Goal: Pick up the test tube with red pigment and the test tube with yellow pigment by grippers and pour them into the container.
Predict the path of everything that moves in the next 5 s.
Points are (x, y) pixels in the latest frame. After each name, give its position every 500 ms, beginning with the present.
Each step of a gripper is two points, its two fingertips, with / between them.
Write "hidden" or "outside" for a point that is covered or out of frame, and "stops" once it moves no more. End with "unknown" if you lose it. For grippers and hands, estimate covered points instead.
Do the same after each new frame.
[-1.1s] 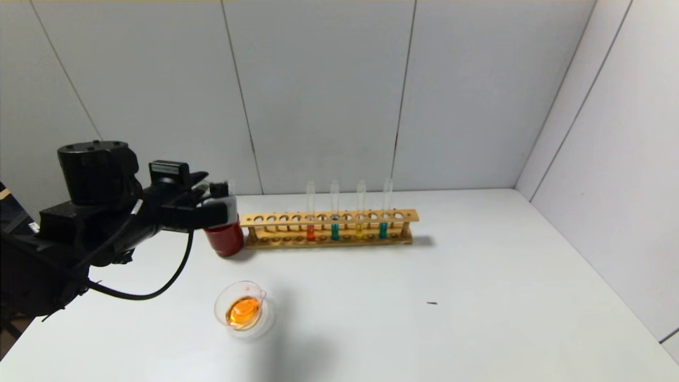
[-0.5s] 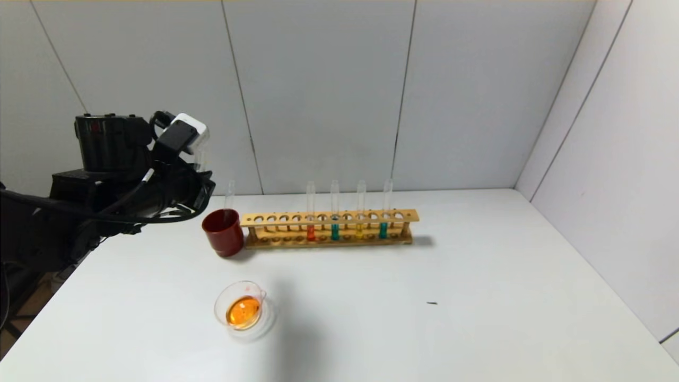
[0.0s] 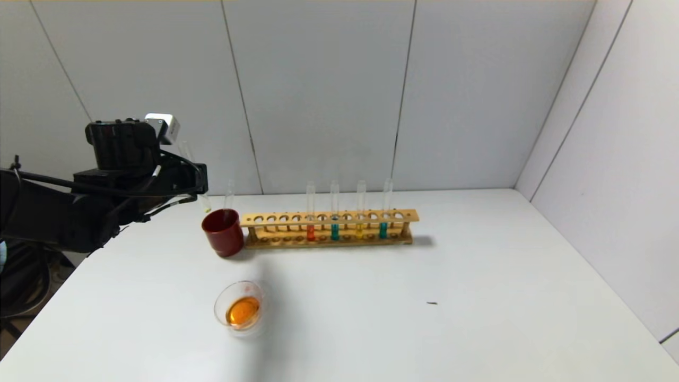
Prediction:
clear test tube with yellow residue: (196, 178) (209, 195) (211, 202) (213, 206) (214, 207) (215, 210) (213, 216) (209, 225) stops
robot's left gripper: (191, 163)/(198, 163) (203, 180)/(210, 180) (206, 186)/(213, 186) (208, 189)/(215, 189) (209, 190)/(216, 190) (209, 194)/(217, 194) (198, 194)/(228, 194) (191, 192)/(234, 192) (169, 154)/(219, 158) (29, 115)/(114, 123) outside

